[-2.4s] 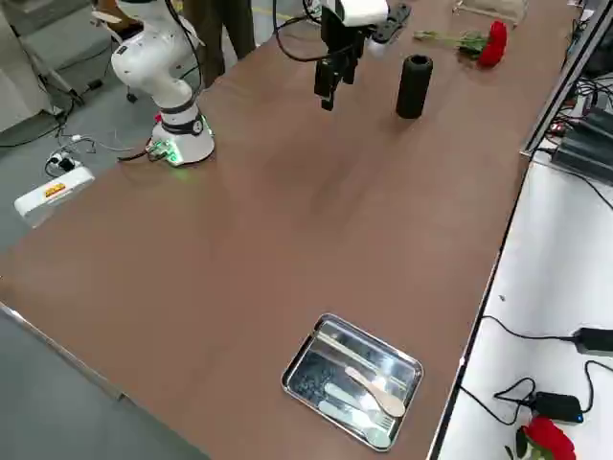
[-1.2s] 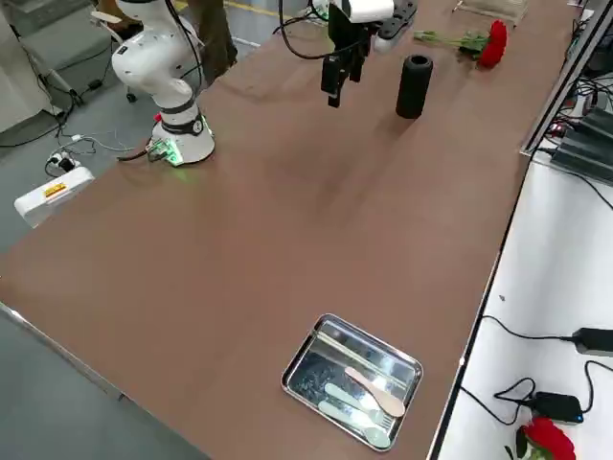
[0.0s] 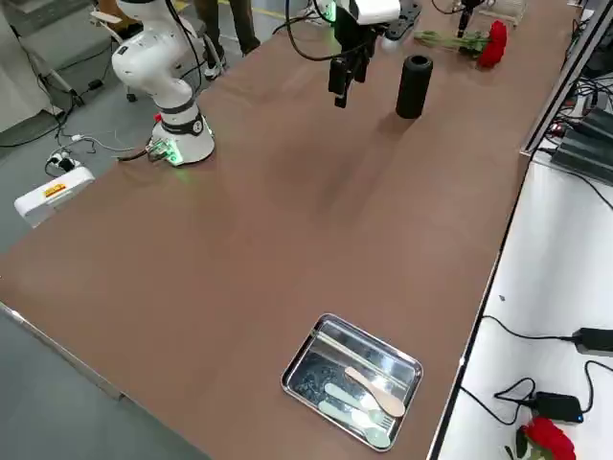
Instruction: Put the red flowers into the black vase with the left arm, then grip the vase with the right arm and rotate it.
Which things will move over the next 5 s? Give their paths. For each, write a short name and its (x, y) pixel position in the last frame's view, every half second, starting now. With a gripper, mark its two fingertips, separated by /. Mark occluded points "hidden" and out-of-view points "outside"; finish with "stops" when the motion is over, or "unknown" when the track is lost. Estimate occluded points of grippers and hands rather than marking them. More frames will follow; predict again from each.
red flower bouquet: (471, 44) (472, 44) (472, 44) (478, 36) (483, 27) (487, 22) hidden hidden hidden (459, 0) (454, 0)
robot's left gripper: (458, 35)/(462, 26) (456, 43)/(459, 34) (454, 47)/(456, 39) (455, 46)/(455, 43) (457, 44)/(458, 43) (475, 13)/(475, 12) outside outside outside outside outside

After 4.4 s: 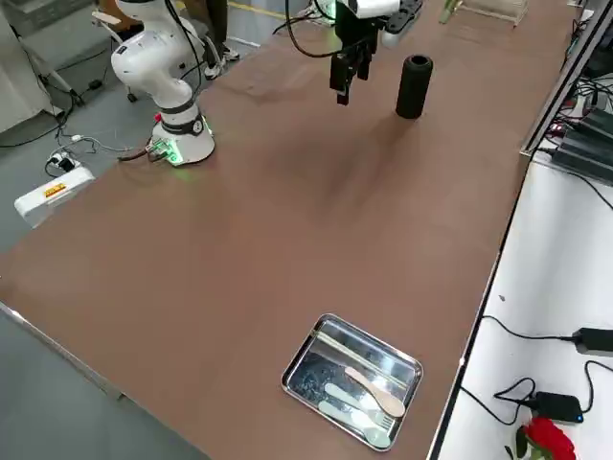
red flower bouquet: (460, 0) (455, 0) (450, 0) (445, 0) (440, 0) (435, 1) (432, 8) (429, 15) (426, 22) (425, 28) (423, 31)
robot's left gripper: outside outside outside outside outside (443, 2)/(442, 1) (434, 19)/(434, 18) (430, 40)/(430, 38) (430, 44)/(429, 42) stops

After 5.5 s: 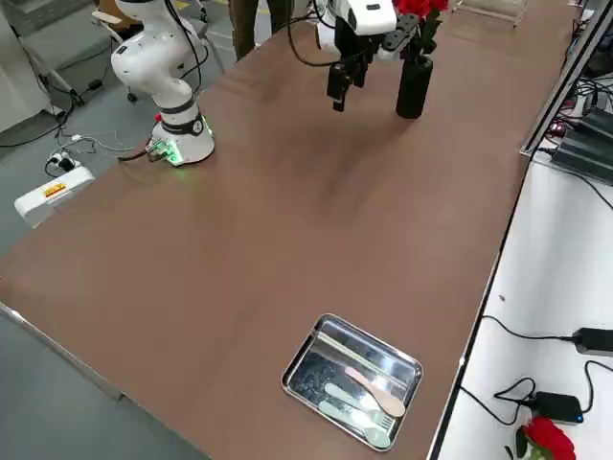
robot's left gripper: (430, 51)/(427, 42) (427, 54)/(423, 40) (428, 52)/(423, 39) (431, 52)/(426, 39) (430, 56)/(425, 44) (431, 56)/(426, 44) (431, 55)/(426, 44) (426, 57)/(421, 45) (420, 59)/(416, 48) (414, 63)/(411, 51) (405, 66)/(403, 54)

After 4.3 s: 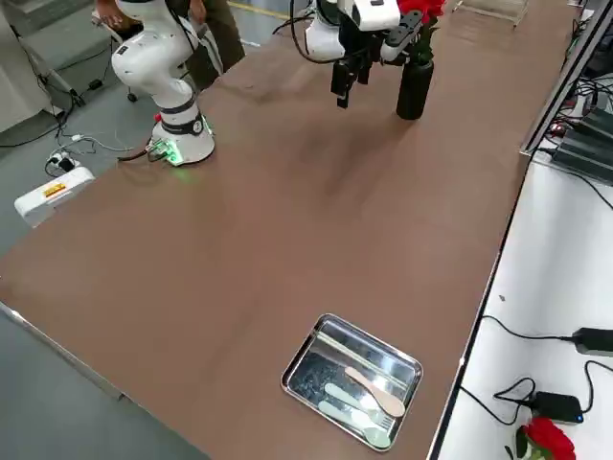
robot's left gripper: (416, 61)/(413, 49) (407, 66)/(405, 54) (397, 66)/(396, 54) (387, 50)/(385, 39) outside outside outside outside outside outside outside
robot's right gripper: (343, 105)/(362, 83) (343, 105)/(362, 83) (343, 105)/(362, 83) (344, 104)/(363, 83) (366, 86)/(383, 65) (396, 71)/(407, 46) (410, 79)/(417, 54) (418, 82)/(422, 57) (425, 76)/(425, 54) (424, 83)/(425, 61) (422, 85)/(423, 64)

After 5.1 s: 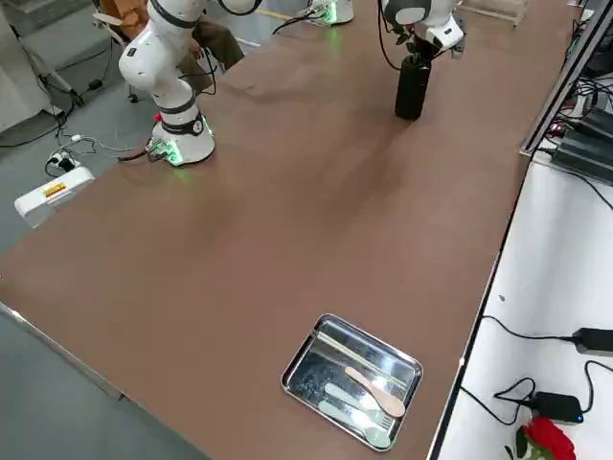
red flower bouquet: (417, 36) (417, 36) (419, 36) (420, 36) (422, 36) (424, 37) (426, 38) (427, 39) (426, 40) (416, 41) (406, 43)
black cylindrical vase: (413, 87) (412, 87) (412, 87) (412, 87) (412, 87) (412, 88) (411, 88) (409, 89) (408, 90) (405, 93) (403, 95)
robot's right gripper: (421, 86)/(422, 64) (420, 86)/(422, 64) (418, 85)/(420, 63) (416, 83)/(418, 61) (413, 84)/(415, 63) (413, 86)/(414, 67) (412, 85)/(413, 71) (410, 85)/(411, 74) stops

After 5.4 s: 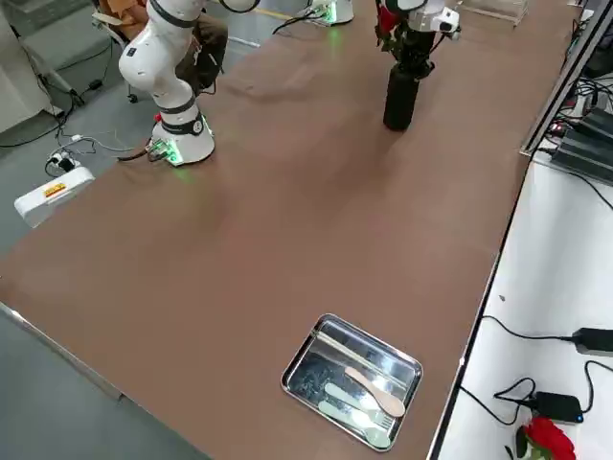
black cylindrical vase: (401, 98) (407, 102) (412, 106) stops
robot's right gripper: (415, 85)/(410, 81) (428, 82)/(422, 80) (427, 92)/(421, 89) (429, 96)/(419, 91) (430, 97)/(417, 90) (433, 98)/(416, 88) (432, 100)/(411, 86) (431, 99)/(411, 84) (431, 95)/(411, 78) (431, 90)/(412, 72) (436, 90)/(416, 69)

